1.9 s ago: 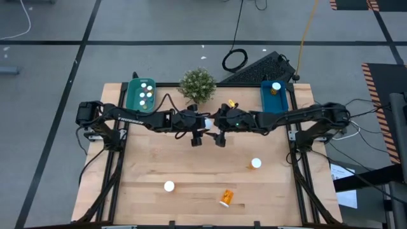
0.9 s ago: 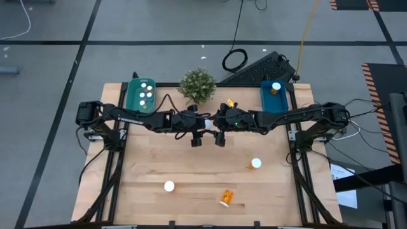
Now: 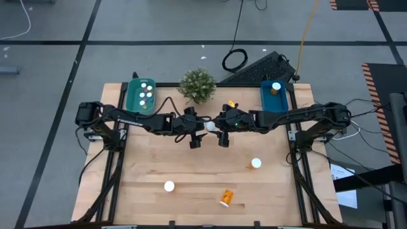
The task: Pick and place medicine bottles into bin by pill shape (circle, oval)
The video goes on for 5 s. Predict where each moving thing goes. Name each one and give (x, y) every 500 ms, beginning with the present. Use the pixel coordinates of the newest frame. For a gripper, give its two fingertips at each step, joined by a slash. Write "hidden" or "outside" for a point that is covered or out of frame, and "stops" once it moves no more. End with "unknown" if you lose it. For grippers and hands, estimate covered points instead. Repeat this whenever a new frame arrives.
orange pill bottle with white cap: (211, 128) (231, 106) (256, 80) (265, 81) (266, 86) (267, 89) stops
robot's left gripper: (204, 120)/(207, 133) (200, 122)/(203, 134) (200, 123)/(203, 136) (201, 124)/(203, 137) (201, 123)/(204, 136) (201, 123)/(204, 136) (201, 123)/(204, 136) (202, 125)/(204, 138) (202, 126)/(204, 139) (202, 131)/(204, 144) (189, 147)/(190, 161)
robot's right gripper: (210, 130)/(211, 121) (229, 107)/(232, 99) (254, 80)/(260, 74) (263, 81)/(270, 76) (264, 85)/(270, 82) (263, 88)/(270, 85) (264, 88)/(271, 85) (264, 85)/(273, 82) (258, 97)/(266, 91) (249, 123)/(253, 112) (242, 137)/(243, 125)

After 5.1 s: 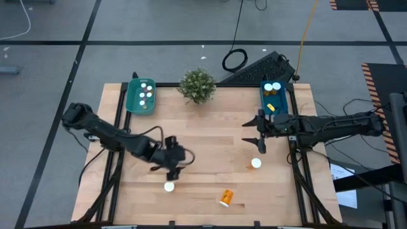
orange pill bottle with white cap: (170, 187) (170, 187) (170, 187) (170, 187) (170, 187) (170, 186) (171, 185) (172, 183) (174, 180) (179, 174) (183, 171)
robot's left gripper: (184, 152)/(185, 166) (165, 172)/(165, 188) (163, 178)/(163, 192) (166, 178)/(165, 192) (172, 179)/(172, 193) (172, 181)/(172, 193) (173, 184)/(172, 192) (173, 182)/(173, 190) (176, 177)/(176, 186) (180, 172)/(181, 180) (185, 167)/(185, 175)
robot's right gripper: (242, 138)/(242, 126) (243, 142)/(242, 130) (242, 141)/(241, 128) (241, 139)/(240, 125) (240, 137)/(240, 124) (240, 137)/(240, 124) (240, 136)/(240, 122) (227, 140)/(228, 128) (199, 167)/(198, 154) (185, 177)/(184, 162) (185, 176)/(184, 160)

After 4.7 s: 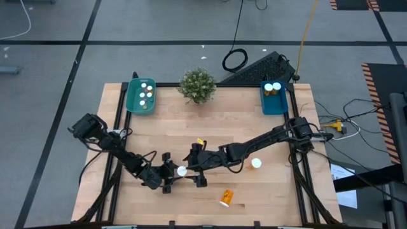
orange pill bottle with white cap: (182, 172) (184, 170) (186, 169) (186, 169) (187, 168) (198, 161) (221, 138) (246, 107) (262, 90) (268, 87) (270, 89)
robot's left gripper: (183, 169)/(183, 177) (186, 167)/(186, 176) (187, 166)/(187, 174) (187, 166)/(187, 174) (187, 165)/(188, 173) (186, 161)/(188, 174) (186, 161)/(188, 174) (190, 157)/(192, 170) stops
robot's right gripper: (185, 176)/(184, 161) (185, 174)/(183, 159) (185, 173)/(183, 160) (185, 172)/(184, 161) (185, 172)/(184, 163) (195, 167)/(194, 158) (218, 141)/(219, 132) (243, 107)/(248, 99) (259, 89)/(265, 83) (270, 86)/(277, 82) (267, 88)/(274, 84)

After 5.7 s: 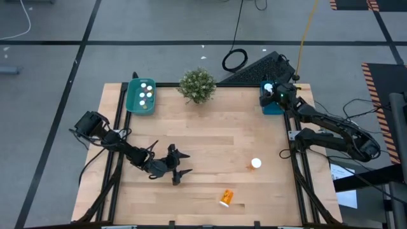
orange pill bottle with white cap: (272, 92) (274, 94) (277, 96) stops
robot's left gripper: (190, 157)/(192, 170) (191, 156)/(193, 169) (193, 155)/(195, 168) (194, 156)/(196, 169) (195, 156)/(196, 169) (196, 156)/(197, 169) (195, 156)/(196, 170) (195, 156)/(196, 169) (195, 157)/(196, 170) (198, 165)/(199, 178) (205, 173)/(205, 188)
robot's right gripper: (266, 89)/(274, 87) (267, 91)/(275, 89) (274, 96)/(282, 96) (277, 95)/(285, 96) (276, 96)/(284, 97) (275, 95)/(284, 96) (271, 91)/(281, 92) (260, 96)/(269, 92) (245, 117)/(249, 110) (244, 142)/(246, 133) (239, 148)/(241, 138)

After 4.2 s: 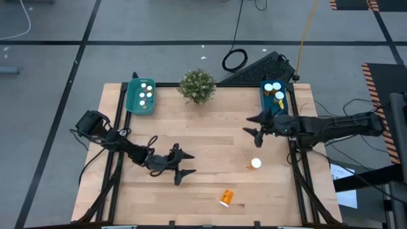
robot's left gripper: (195, 158)/(196, 171) (201, 167)/(202, 181) (208, 181)/(208, 196) (222, 195)/(222, 212) (217, 196)/(219, 212) (213, 191)/(215, 207) (210, 187)/(212, 202) (210, 186)/(213, 201) (214, 193)/(216, 208) (221, 190)/(223, 205) (222, 192)/(223, 207)
robot's right gripper: (243, 127)/(246, 119) (243, 147)/(244, 137) (240, 157)/(240, 147) (245, 177)/(242, 166) (236, 194)/(231, 181) (232, 202)/(224, 189) (230, 198)/(224, 189) (224, 191)/(220, 183) (228, 185)/(225, 176) (232, 193)/(229, 184) (232, 192)/(230, 183)

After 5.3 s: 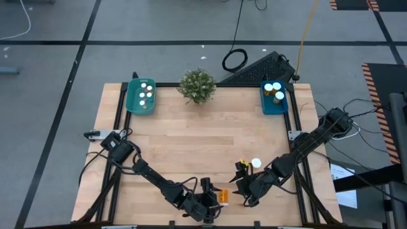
orange pill bottle with white cap: (224, 198) (226, 197) (231, 195) (232, 190) stops
robot's left gripper: (222, 191)/(224, 206) (223, 189)/(224, 207) (219, 175)/(222, 193) (222, 182)/(224, 199) (226, 180)/(227, 198) (226, 184)/(227, 198) stops

